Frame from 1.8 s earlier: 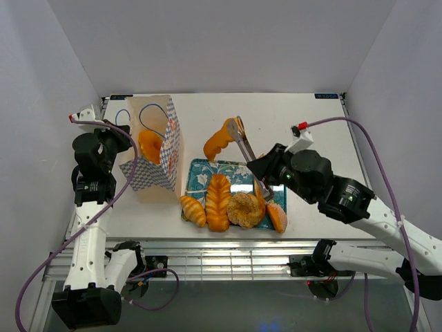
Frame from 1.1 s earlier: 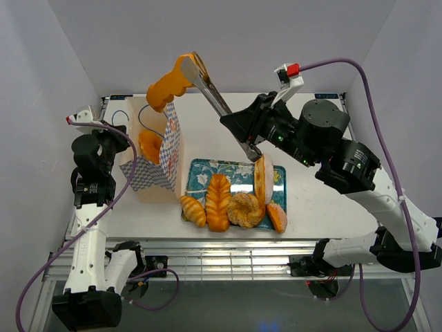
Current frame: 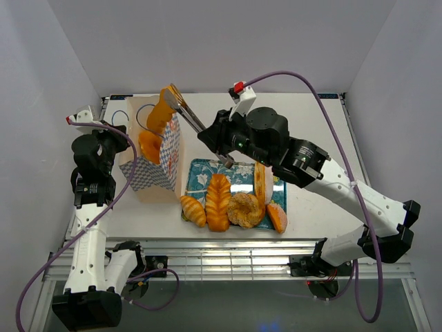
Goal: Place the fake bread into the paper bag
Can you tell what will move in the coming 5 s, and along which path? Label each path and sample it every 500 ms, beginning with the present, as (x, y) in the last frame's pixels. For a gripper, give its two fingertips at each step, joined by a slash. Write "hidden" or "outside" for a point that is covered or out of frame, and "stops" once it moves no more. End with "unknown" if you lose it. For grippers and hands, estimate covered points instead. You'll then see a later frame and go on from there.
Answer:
metal tongs: (199, 127) (190, 131) (186, 132) (200, 135) (230, 164) (250, 199) (260, 206) (269, 207) (276, 215) (278, 219) (279, 216)
slim twisted orange bread: (160, 112) (153, 123) (150, 136) (149, 141) stops
long white and orange bread slice: (264, 185) (264, 185) (264, 185) (264, 185) (264, 185) (264, 185) (264, 185) (264, 185) (264, 184) (262, 182) (253, 182)
robot's right gripper: (200, 134)/(203, 132) (190, 137)/(195, 135) (185, 140)/(192, 137) (192, 142)/(200, 139) (228, 170)/(236, 166) (250, 208)/(258, 204) (256, 215)/(264, 209) (267, 213)/(276, 207) (274, 223)/(283, 217) stops

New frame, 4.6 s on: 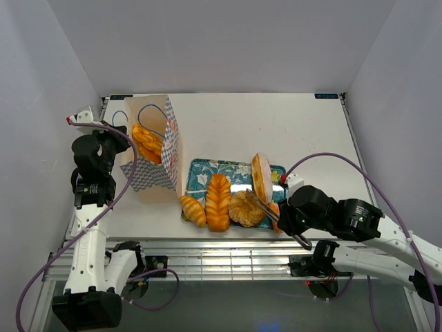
metal tongs: (278, 219) (280, 214) (287, 215) (283, 218) (281, 214) (275, 192) (238, 144) (203, 114) (203, 123) (209, 132) (196, 132)
checkered paper bag: (153, 149) (153, 149) (153, 149) (153, 149) (153, 149) (158, 148) (162, 148) (165, 148) (167, 148) (162, 149) (159, 150)
slim twisted orange bread: (149, 142) (149, 142) (149, 142) (149, 142) (149, 142) (156, 142) (159, 142) (160, 141) (161, 141) (157, 143) (154, 144)
round seeded bun: (246, 208) (250, 208) (251, 207) (251, 207) (249, 202) (235, 174) (192, 118) (158, 82) (165, 97) (168, 111) (159, 115)
long white and orange bread slice: (262, 181) (250, 182) (250, 183) (250, 183) (252, 178) (256, 176) stops
robot's left gripper: (123, 126)/(123, 126) (123, 126)/(123, 126) (123, 126)/(123, 126) (124, 126)/(124, 126) (126, 126)/(126, 126) (129, 118)/(129, 118) (137, 118)/(137, 118) (140, 118)/(140, 118) (145, 119)/(145, 119) (141, 122)/(141, 122) (140, 124)/(140, 124)
robot's right gripper: (278, 225)/(283, 222) (277, 220)/(283, 217) (282, 221)/(294, 217) (280, 225)/(291, 221) (279, 218)/(284, 217) (274, 196)/(278, 194) (235, 150)/(239, 148) (202, 122)/(206, 120) (202, 127)/(206, 126) (209, 140)/(213, 138) (195, 143)/(202, 140)

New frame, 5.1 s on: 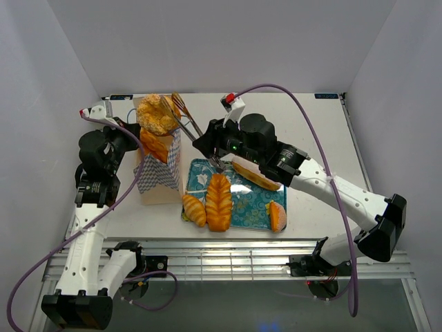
metal tongs: (194, 132) (185, 123) (234, 132) (261, 169) (270, 180) (269, 180) (267, 180) (263, 178) (254, 158) (217, 132) (172, 130)
round seeded bun: (157, 115) (165, 155) stops
long white and orange bread slice: (256, 174) (256, 174) (256, 174) (256, 174) (256, 174) (256, 174) (256, 173) (248, 169) (229, 138) (183, 105) (139, 108)
robot's left gripper: (139, 124)/(139, 124) (127, 130)/(127, 130) (125, 132)/(125, 132) (124, 133)/(124, 133) (123, 133)/(123, 133) (126, 133)/(126, 133) (128, 133)/(128, 133) (128, 133)/(128, 133) (126, 133)/(126, 133) stops
robot's right gripper: (193, 142)/(202, 139) (185, 131)/(194, 127) (228, 135)/(237, 132) (260, 182)/(271, 178) (264, 187)/(277, 181) (263, 189)/(276, 181) (264, 189)/(277, 182) (263, 189)/(268, 186) (256, 164)/(262, 160) (220, 132)/(224, 128) (173, 136)/(178, 132)

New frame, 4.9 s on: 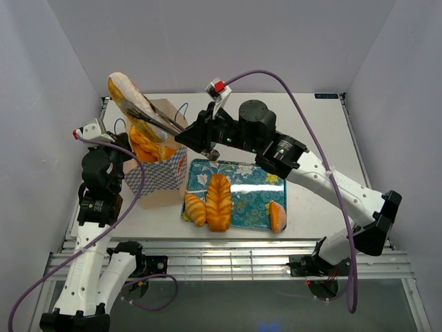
metal tongs: (172, 129) (173, 136) (176, 141) (196, 147) (241, 170) (257, 208) (252, 218) (247, 218) (246, 212) (251, 192) (236, 159)
long white and orange bread slice: (138, 107) (148, 116) (144, 146) (143, 155) stops
large braided loaf: (218, 203) (218, 203) (218, 203) (218, 203) (218, 203) (218, 203) (218, 203) (218, 203) (219, 196) (223, 171) (199, 133)
robot's right gripper: (176, 135)/(181, 131) (176, 142)/(181, 139) (177, 150)/(187, 144) (193, 146)/(202, 140) (246, 175)/(255, 169) (254, 216)/(263, 212) (249, 222)/(258, 221) (244, 222)/(253, 221) (245, 221)/(247, 221) (251, 196)/(253, 196) (237, 166)/(239, 165)

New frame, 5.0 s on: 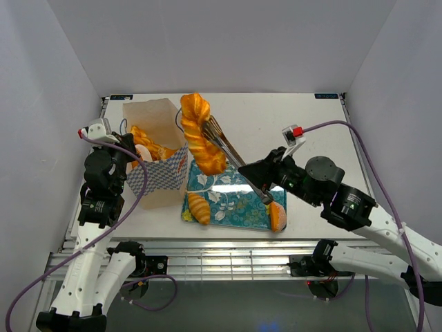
metal tongs: (239, 160) (200, 136) (177, 132) (181, 151) (183, 151) (186, 151) (190, 153) (227, 148) (278, 158) (311, 165) (309, 170)
large braided loaf: (202, 134) (156, 109) (142, 111) (146, 134) (146, 136) (148, 140) (158, 141) stops
robot's left gripper: (130, 133)/(130, 133) (128, 133)/(128, 133) (127, 135)/(127, 135) (127, 135)/(127, 135) (127, 134)/(127, 134) (127, 135)/(127, 135) (127, 135)/(127, 135) (127, 135)/(127, 135) (118, 137)/(132, 132) (108, 141)/(132, 132) (105, 142)/(129, 132)
robot's right gripper: (240, 167)/(241, 167) (203, 144)/(204, 143) (180, 137)/(181, 136) (182, 158)/(187, 155) (184, 158)/(190, 155) (188, 157)/(195, 153) (190, 159)/(197, 155) (223, 155)/(231, 151) (277, 161)/(287, 161) (307, 165)/(316, 170) (302, 171)/(312, 176)

